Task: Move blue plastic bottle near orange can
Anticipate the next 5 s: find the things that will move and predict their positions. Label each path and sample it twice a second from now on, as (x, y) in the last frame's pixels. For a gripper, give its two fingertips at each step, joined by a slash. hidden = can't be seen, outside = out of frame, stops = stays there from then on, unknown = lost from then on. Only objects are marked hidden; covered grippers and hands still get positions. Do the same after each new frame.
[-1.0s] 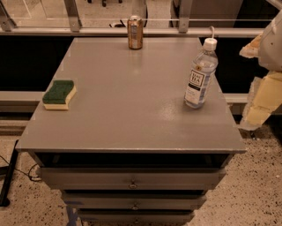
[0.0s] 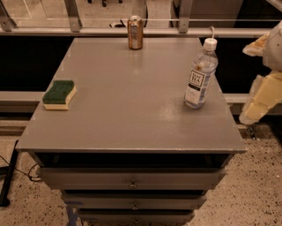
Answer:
clear plastic bottle with blue-white label: (201, 76) (201, 76) (201, 76) (201, 76) (202, 72) (205, 66) (207, 60) (205, 60) (201, 57) (189, 41) (173, 30)
robot gripper with yellow fingers: (244, 121)/(244, 51) (232, 110)/(242, 51) (214, 102)/(232, 56) (199, 97)/(218, 59) (194, 88)/(212, 57) (195, 77)/(210, 54) (196, 67)/(207, 50) (194, 66)/(206, 50) (191, 63)/(202, 48) (179, 47)/(189, 33) (163, 34)/(174, 23)

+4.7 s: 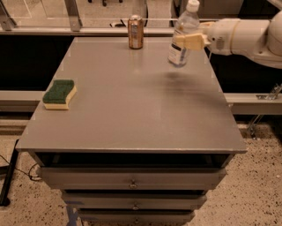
clear plastic bottle with blue-white label: (184, 36) (168, 27) (160, 23) (159, 22) (162, 20) (159, 24) (157, 27) (155, 29) (152, 29) stops
robot gripper with yellow fingers: (174, 41)/(185, 28) (158, 30)/(169, 20) (151, 25)/(160, 16) (150, 24)/(157, 15) (153, 23)/(160, 14) (151, 26)/(157, 17) (148, 29)/(154, 19) (145, 30)/(152, 21) (144, 32)/(150, 22) (145, 36)/(153, 19) (160, 35)/(168, 19)

